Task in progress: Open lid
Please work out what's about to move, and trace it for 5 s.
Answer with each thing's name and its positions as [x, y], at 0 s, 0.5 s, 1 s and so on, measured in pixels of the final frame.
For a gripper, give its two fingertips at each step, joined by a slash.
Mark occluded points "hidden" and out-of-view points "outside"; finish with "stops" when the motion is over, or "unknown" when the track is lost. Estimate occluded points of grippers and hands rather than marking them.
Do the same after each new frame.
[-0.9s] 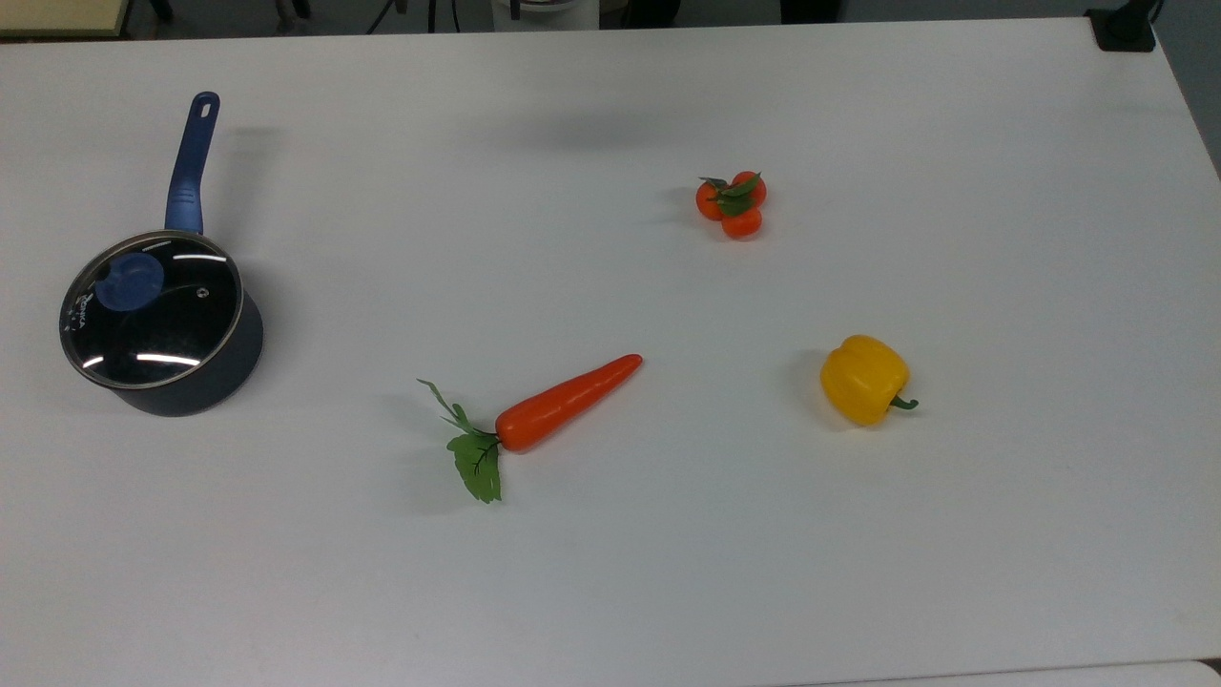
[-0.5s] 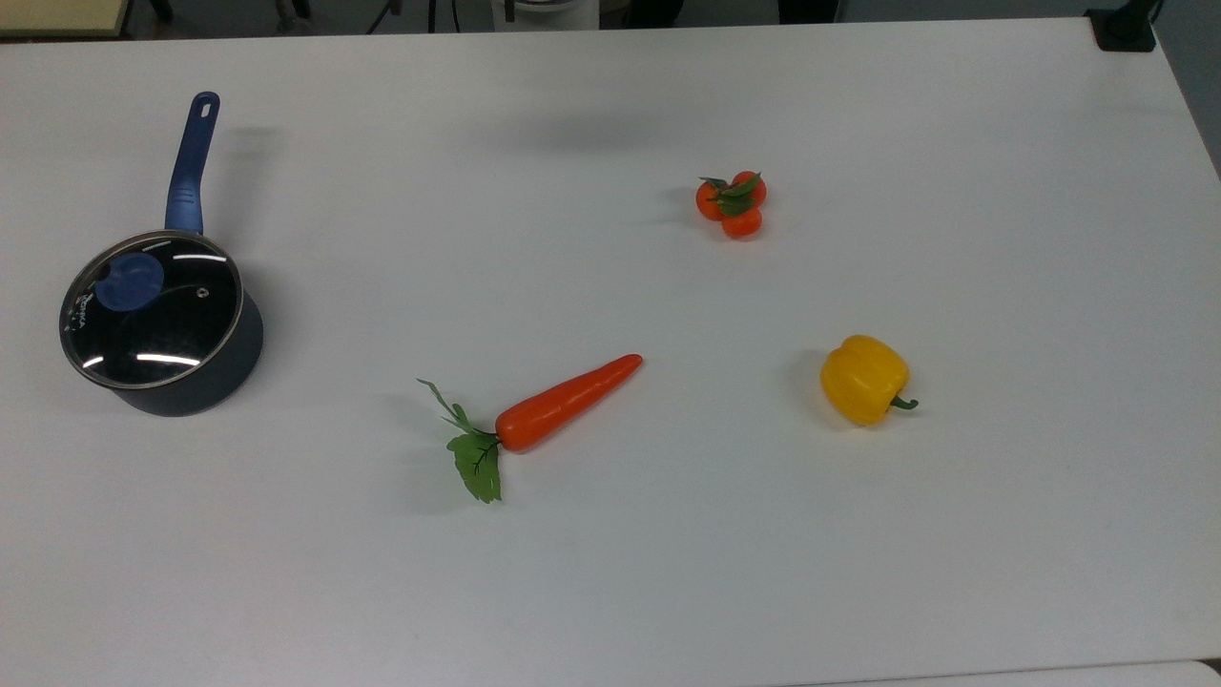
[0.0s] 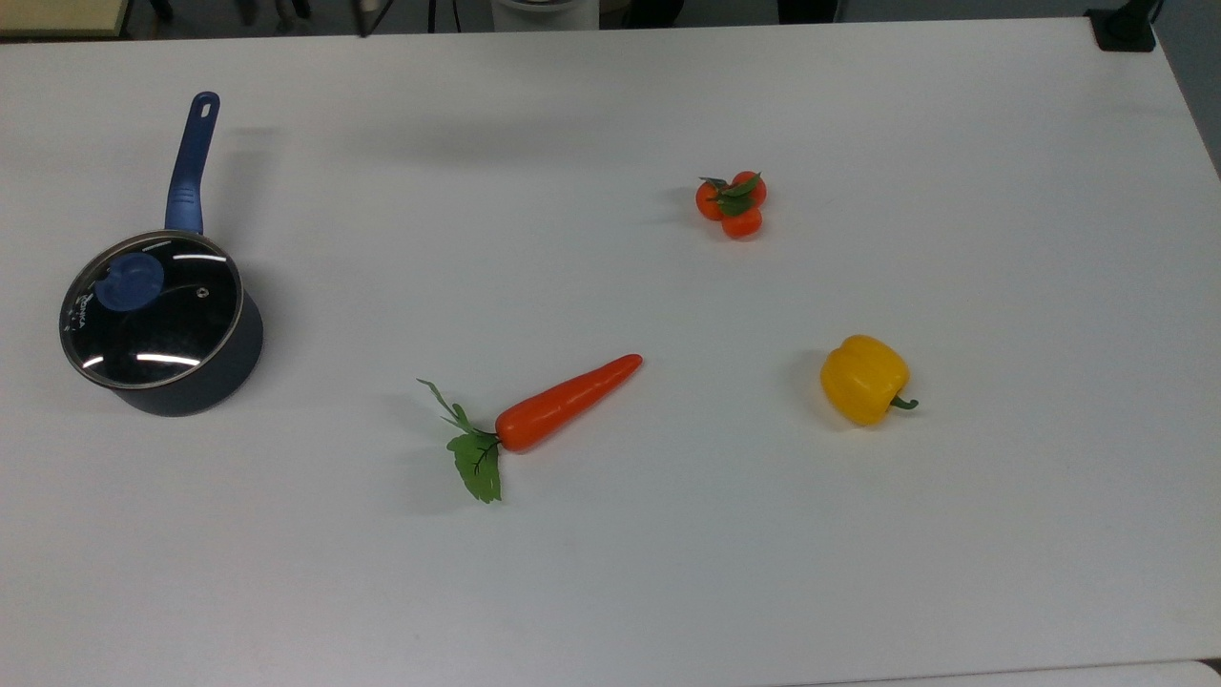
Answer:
glass lid with blue knob: [151, 309] [151, 309] [151, 309] [151, 309] [151, 309] [151, 309] [146, 307] [193, 301] [385, 287] [489, 294] [522, 305]
gripper: [251, 22]/[356, 34] [104, 119]/[199, 139] [66, 192]/[155, 216] [67, 252]/[153, 277] [92, 273]/[178, 296] [107, 282]/[170, 300] [109, 283]/[161, 299] [134, 268]/[189, 285] [361, 263]/[417, 271] [473, 271]/[526, 273] [500, 292]/[552, 294]

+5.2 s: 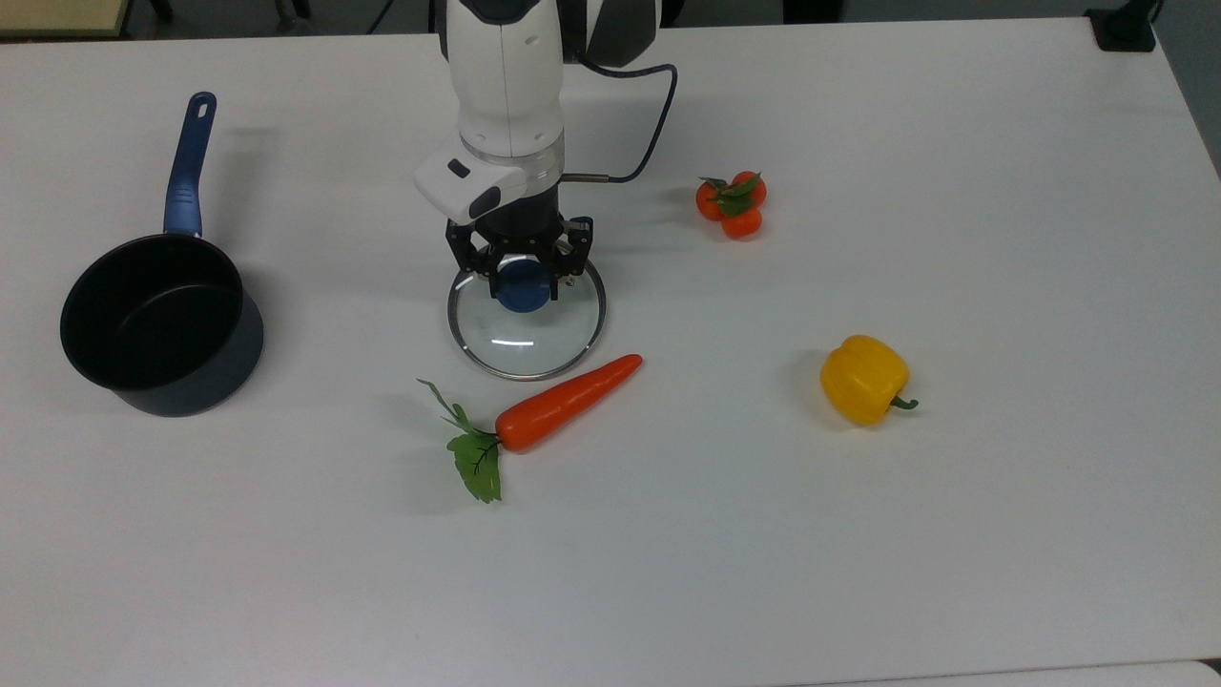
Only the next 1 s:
gripper: [500, 293]/[552, 294] [488, 289]/[571, 292] [479, 221]/[570, 229]

